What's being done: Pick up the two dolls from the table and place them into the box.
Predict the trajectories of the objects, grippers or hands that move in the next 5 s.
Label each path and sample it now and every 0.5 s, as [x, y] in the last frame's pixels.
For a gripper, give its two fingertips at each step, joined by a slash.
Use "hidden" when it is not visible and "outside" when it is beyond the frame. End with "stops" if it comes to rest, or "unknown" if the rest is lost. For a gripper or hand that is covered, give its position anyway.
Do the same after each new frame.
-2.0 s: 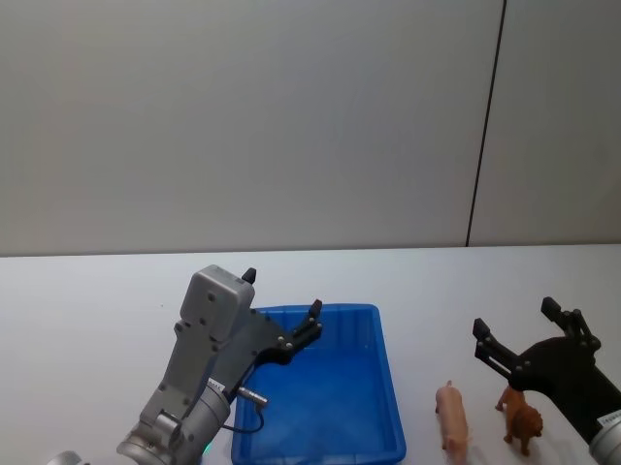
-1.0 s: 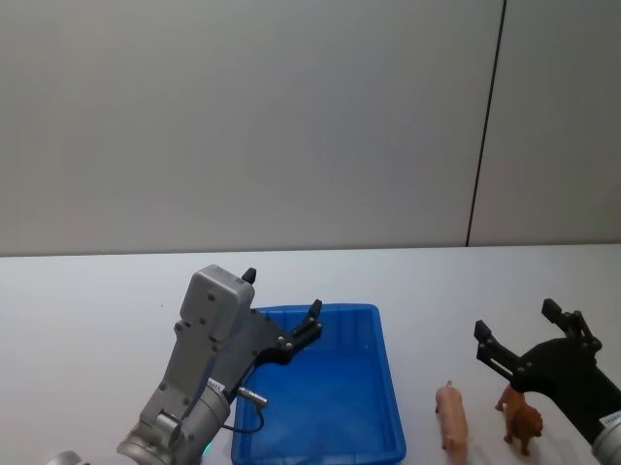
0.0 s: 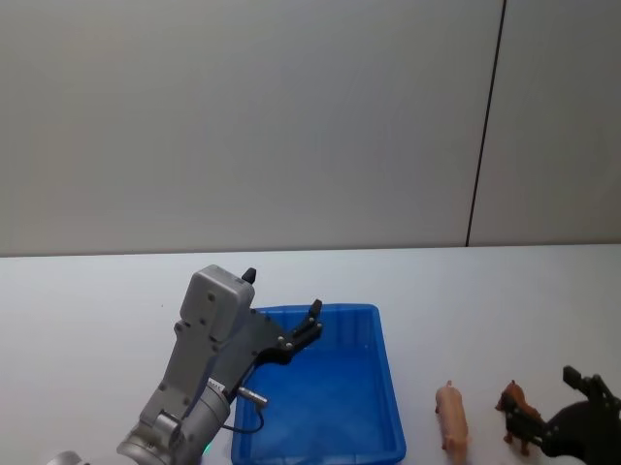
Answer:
brown toy lion: [520, 416] [520, 416] [520, 416] [504, 382] [483, 340] [463, 297] [386, 296] [310, 435] stops
robot's right gripper: [504, 397]/[563, 372] [503, 430]/[559, 405] [501, 429]/[544, 411] [509, 415]/[532, 405] [502, 367]/[526, 356] [453, 310]/[476, 296] [376, 309]/[397, 294] [336, 330]/[377, 299] [377, 334]/[424, 302] [411, 368]/[460, 336] [425, 401]/[474, 371]

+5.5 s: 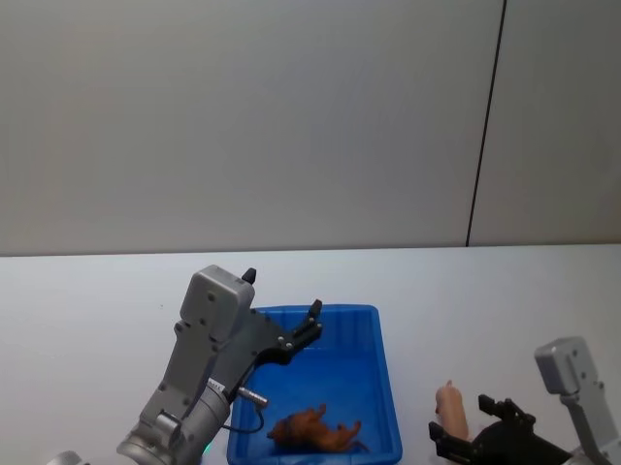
pink toy pig: [452, 421] [451, 400] [451, 378] [434, 343] [364, 339] [311, 372] [309, 370] stops
robot's left gripper: [252, 272]/[314, 303] [252, 272]/[314, 303] [252, 272]/[314, 303] [252, 272]/[314, 303] [252, 272]/[314, 303] [252, 272]/[314, 303] [252, 272]/[314, 303] [252, 273]/[313, 304] [210, 290]/[273, 320] [162, 342]/[227, 370] [143, 396]/[207, 423]
robot's right gripper: [432, 429]/[478, 402] [440, 429]/[468, 414] [448, 409]/[467, 399] [429, 355]/[448, 343] [361, 328]/[382, 313] [325, 333]/[365, 301] [356, 336]/[402, 300] [396, 347]/[442, 311] [408, 350]/[455, 315] stops

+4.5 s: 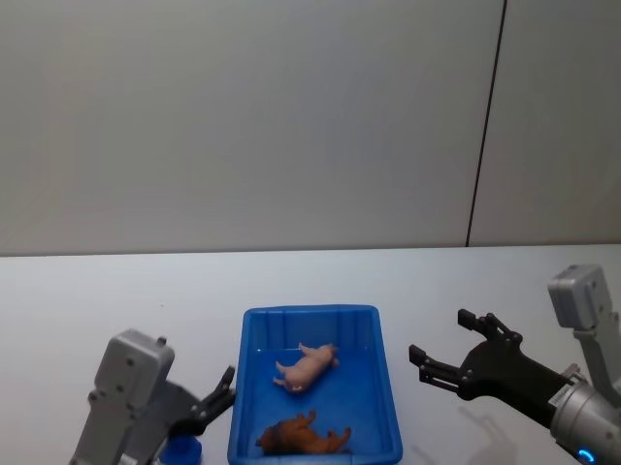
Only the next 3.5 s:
blue rounded toy figure: [180, 448] [180, 448] [180, 448] [180, 448] [180, 448] [194, 413] [210, 371] [248, 388]
robot's left gripper: [162, 342]/[227, 370] [143, 396]/[207, 423] [141, 428]/[203, 453] [147, 435]/[207, 459] [155, 437]/[206, 458] [170, 428]/[199, 442] [193, 368]/[217, 381] [258, 312]/[293, 338]

